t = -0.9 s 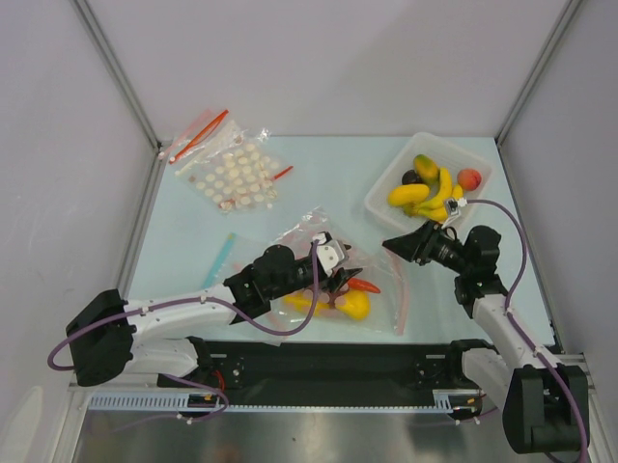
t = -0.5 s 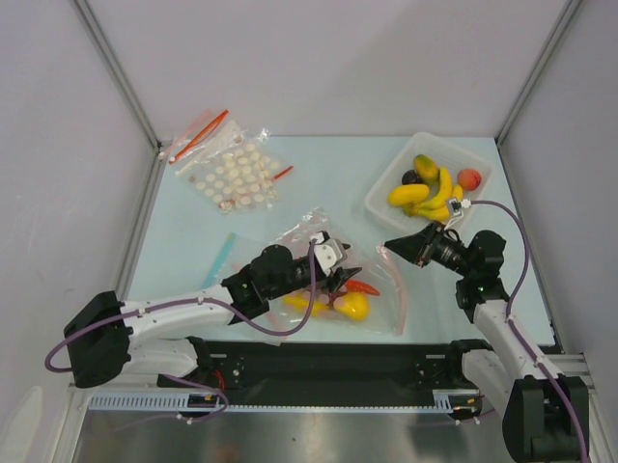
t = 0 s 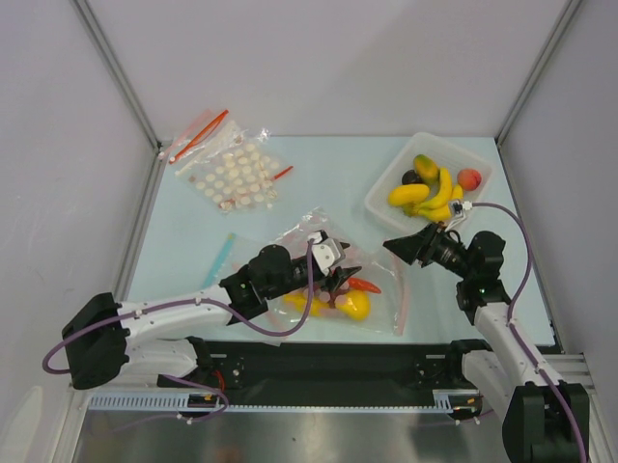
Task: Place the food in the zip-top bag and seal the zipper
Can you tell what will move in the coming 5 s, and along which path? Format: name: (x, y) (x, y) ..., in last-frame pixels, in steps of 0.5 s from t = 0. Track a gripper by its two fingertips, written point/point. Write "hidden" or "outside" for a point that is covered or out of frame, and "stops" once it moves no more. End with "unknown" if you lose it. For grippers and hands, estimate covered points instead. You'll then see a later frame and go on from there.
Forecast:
clear pink-zippered bag of toy food: (340, 292) (340, 292) (340, 292) (346, 291) (364, 288) (384, 265) (381, 275) (377, 286) (377, 289) (357, 304) (361, 305)
robot's left gripper: (351, 246)/(361, 267) (350, 245)/(361, 266) (350, 245)/(361, 266) (349, 245)/(360, 266) (345, 246)/(355, 270) (329, 241)/(340, 269) (333, 243)/(344, 272) (342, 260)/(347, 280) (345, 270)/(345, 270) (336, 262)/(336, 262) (335, 253)/(343, 277)
robot's right gripper: (385, 242)/(394, 240) (388, 238)/(398, 237) (383, 241)/(385, 241) (383, 246)/(383, 246) (380, 251)/(380, 251) (371, 213)/(371, 213) (349, 242)/(349, 242) (346, 255)/(346, 255) (346, 258)/(346, 258) (347, 255)/(347, 255) (345, 263)/(345, 263)

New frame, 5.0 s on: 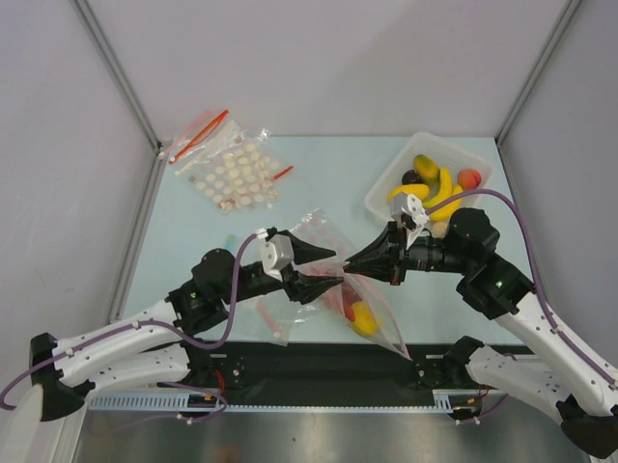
clear pink-zippered bag of toy food: (361, 305) (355, 302) (325, 283) (298, 267) (287, 260) (288, 261) (293, 261) (326, 256) (368, 246) (391, 237) (396, 234)
robot's left gripper: (336, 254)/(344, 277) (337, 261)/(337, 261) (298, 233)/(298, 233) (250, 218)/(250, 218) (244, 218)/(244, 218) (253, 218)/(253, 218) (258, 219)/(258, 219) (244, 215)/(266, 220) (252, 216)/(275, 222) (256, 217)/(280, 224) (250, 218)/(285, 227)
robot's right gripper: (345, 264)/(345, 264) (343, 261)/(343, 261) (329, 264)/(329, 264) (340, 265)/(340, 264) (346, 263)/(346, 263) (330, 268)/(340, 251) (325, 251)/(325, 251) (365, 221)/(365, 221) (413, 206)/(413, 206) (431, 193)/(460, 205) (472, 205)/(494, 230)

